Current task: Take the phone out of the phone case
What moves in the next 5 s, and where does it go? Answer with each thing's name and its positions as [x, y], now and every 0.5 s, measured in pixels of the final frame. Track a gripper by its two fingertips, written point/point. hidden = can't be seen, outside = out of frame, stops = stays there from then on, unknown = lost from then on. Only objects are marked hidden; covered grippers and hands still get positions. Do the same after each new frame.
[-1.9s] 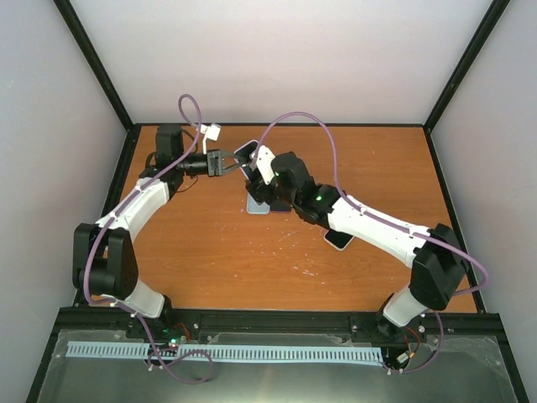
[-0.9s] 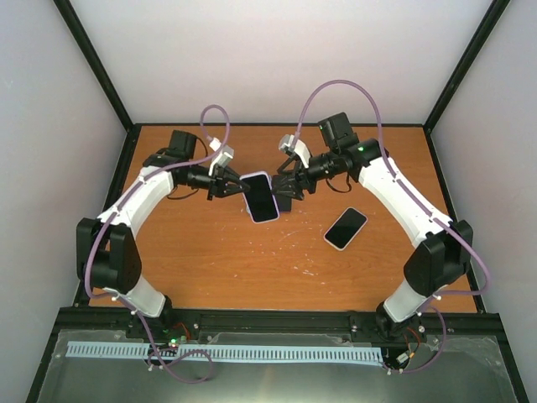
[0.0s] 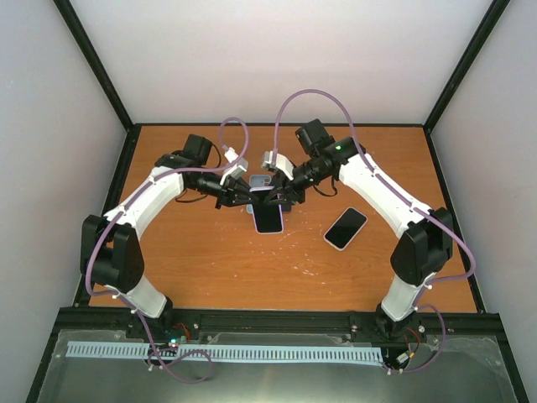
lavender phone case: [267, 210] [268, 202] [265, 186] [261, 177] [261, 178] [262, 179] [263, 179] [263, 180] [260, 178] [258, 176] [254, 172]
black phone: [267, 210] [268, 202] [265, 186] [261, 177] [261, 178] [262, 179] [263, 179] [262, 180] [259, 180] [256, 178] [253, 174]
robot's left gripper: [259, 198]/[259, 201] [258, 191]/[257, 203] [232, 177]/[237, 197] [232, 187]/[236, 202] [235, 189]/[238, 202] [237, 188]/[240, 200] [237, 188]/[241, 198] [241, 187]/[243, 196] [251, 182]/[250, 189] [253, 182]/[253, 186] [246, 178]/[246, 180]
robot's right gripper: [265, 202]/[266, 194] [265, 199]/[265, 197] [267, 169]/[268, 168] [266, 159]/[266, 158] [267, 160]/[267, 159] [267, 162]/[267, 161] [267, 163]/[267, 162] [265, 162]/[265, 161] [262, 162]/[262, 161] [260, 161]/[260, 160] [258, 160]/[257, 155]

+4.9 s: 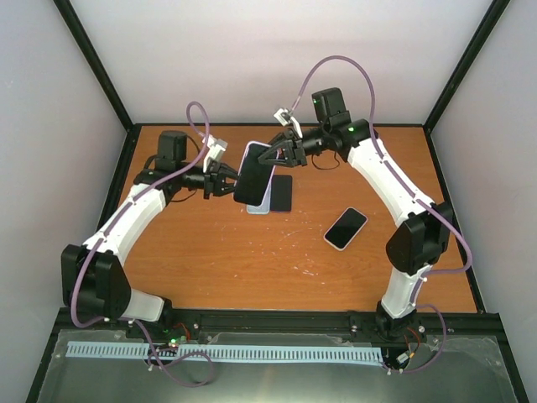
lavender phone case: [256, 172] [245, 169] [233, 166] [224, 163] [224, 165] [224, 166] [222, 166] [219, 165] [220, 165] [221, 165] [217, 172]
black phone: [254, 175] [244, 171] [234, 167] [225, 164] [225, 166] [225, 167] [223, 166] [221, 165] [223, 163] [229, 152] [255, 108]
robot's left gripper: [249, 182]/[249, 184] [236, 171]/[237, 171] [228, 167]/[229, 166] [224, 169]/[225, 167] [225, 172]/[225, 169] [225, 172]/[225, 170] [224, 170]/[224, 167] [221, 167]/[221, 165] [221, 168]/[222, 166] [219, 173]/[220, 170] [214, 179]/[216, 178]
robot's right gripper: [259, 160]/[258, 157] [266, 150]/[273, 137] [245, 163]/[255, 146] [224, 177]/[232, 160] [219, 175]/[226, 159] [223, 176]/[227, 162] [222, 171]/[224, 164] [218, 165]/[218, 162] [221, 163]/[221, 162] [232, 149]/[233, 148] [262, 115]/[263, 114]

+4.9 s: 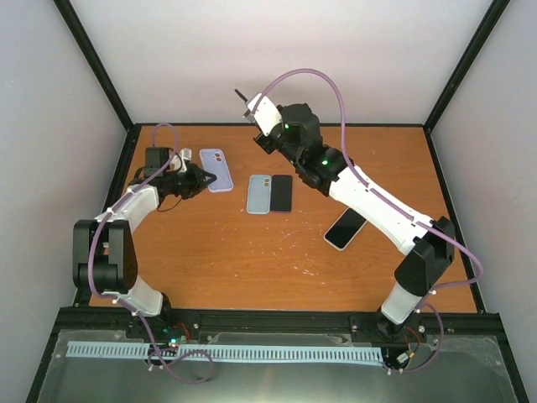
lavender phone case: [216, 170] [224, 180] [229, 189] [232, 194] stops
black phone: [250, 105] [288, 128] [291, 133] [291, 134] [290, 136] [289, 138] [280, 139] [259, 143] [240, 149] [232, 155] [226, 161]
robot's left gripper: [214, 179]/[215, 178] [219, 189]/[221, 188] [224, 197]/[226, 196] [228, 202]/[229, 201] [231, 201]/[234, 199] [221, 200]/[240, 191] [204, 184]/[224, 174] [208, 158]/[215, 144] [214, 159]/[215, 146] [218, 160]/[218, 151] [220, 160]/[220, 157]
robot's right gripper: [258, 112]/[259, 110] [295, 132]/[296, 130] [300, 135]/[301, 134] [300, 137]/[301, 136] [299, 138]/[301, 137] [298, 140]/[299, 138] [294, 136]/[295, 135] [263, 148]/[264, 146] [239, 166]/[239, 165] [232, 173]/[232, 172] [227, 178]/[227, 175]

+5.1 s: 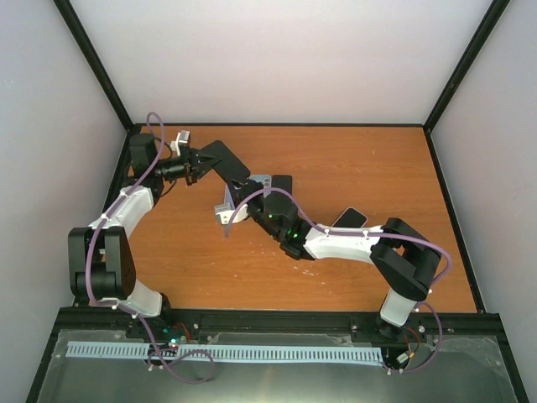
black phone: [225, 162] [220, 159] [221, 159] [237, 167] [245, 168] [248, 168] [283, 174] [300, 185] [306, 191] stops
robot's left gripper: [220, 160]/[220, 158] [215, 155]/[215, 154] [215, 153]/[216, 153] [236, 161]/[237, 162] [242, 162]/[242, 163] [247, 162]/[246, 164] [227, 147]/[235, 155] [214, 146]/[229, 150] [213, 151]/[228, 154] stops
robot's right gripper: [228, 181]/[228, 176] [242, 197]/[242, 176] [250, 182]/[261, 149] [255, 186]/[262, 167] [255, 180]/[259, 172] [255, 174]/[256, 173] [287, 180]/[287, 180] [308, 190]/[309, 190] [308, 194]/[309, 195] [306, 194]/[306, 194] [303, 194]/[306, 197]

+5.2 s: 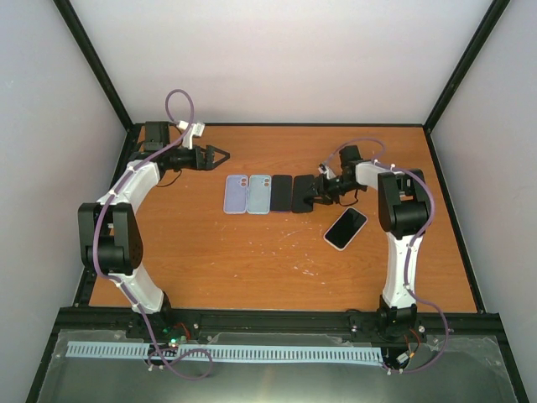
phone in pale pink case: [346, 228] [346, 228] [346, 228] [346, 228] [347, 230] [355, 238] [365, 246] [364, 245] [361, 240] [354, 241] [355, 243]
robot's left gripper: [213, 155]/[228, 156] [213, 155]/[228, 156] [212, 161]/[228, 163] [211, 165]/[227, 168] [210, 164]/[226, 168] [209, 165]/[225, 170] [209, 165]/[225, 170] stops
robot's right gripper: [302, 196]/[307, 200] [297, 193]/[310, 199] [303, 192]/[323, 193] [318, 215]/[341, 204] [304, 241]/[323, 227] [322, 254]/[341, 240] [348, 239]/[369, 225] [362, 256]/[387, 250] [347, 236]/[370, 232] [338, 248]/[358, 233] [349, 254]/[364, 236]

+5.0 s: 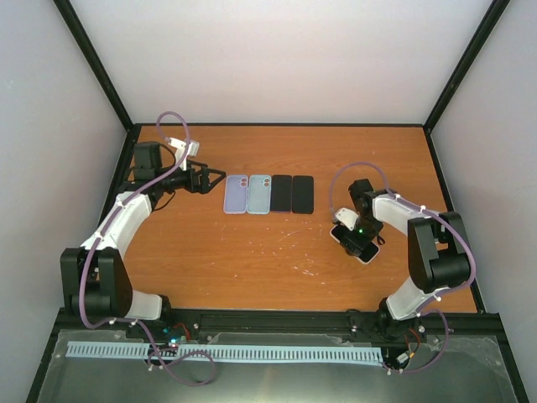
phone in pale pink case: [355, 243] [347, 228] [322, 174] [300, 173] [292, 177] [290, 177] [287, 188] [285, 200] [286, 202] [284, 184] [281, 163]
robot's left gripper: [207, 167]/[224, 174] [200, 161]/[220, 170] [226, 160]/[239, 166] [255, 163]/[265, 169] [271, 169]/[280, 172] [280, 167]/[282, 167] [273, 180]/[274, 181] [275, 191]/[275, 194] [277, 193]/[277, 196] [267, 178]/[267, 193] [261, 174]/[262, 189]
robot's right gripper: [349, 254]/[364, 236] [342, 237]/[356, 222] [318, 187]/[333, 169] [294, 187]/[310, 169] [289, 189]/[305, 169] [286, 187]/[304, 168] [291, 195]/[310, 168] [291, 198]/[298, 178] [284, 196]/[285, 188] [283, 184]/[284, 182] [286, 144]/[286, 142]

